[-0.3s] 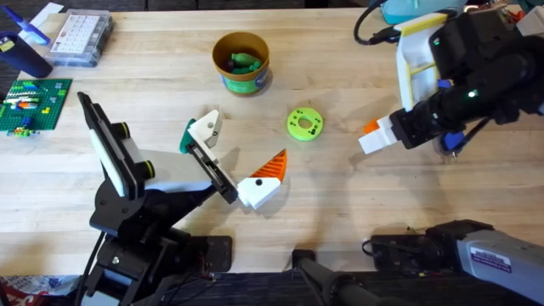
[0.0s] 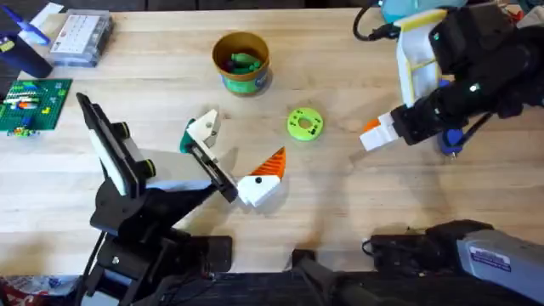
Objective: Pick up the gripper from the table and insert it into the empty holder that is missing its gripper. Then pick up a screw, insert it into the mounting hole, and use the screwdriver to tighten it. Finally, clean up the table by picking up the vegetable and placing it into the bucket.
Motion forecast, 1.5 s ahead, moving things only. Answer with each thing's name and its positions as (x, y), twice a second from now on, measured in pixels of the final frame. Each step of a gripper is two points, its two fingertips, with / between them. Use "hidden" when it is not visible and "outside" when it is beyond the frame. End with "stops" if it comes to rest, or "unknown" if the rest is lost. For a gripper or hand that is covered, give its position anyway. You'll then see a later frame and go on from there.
right gripper: (362, 129)/(363, 143) (367, 139)/(360, 133) (366, 139)/(363, 133) (365, 137)/(370, 130)

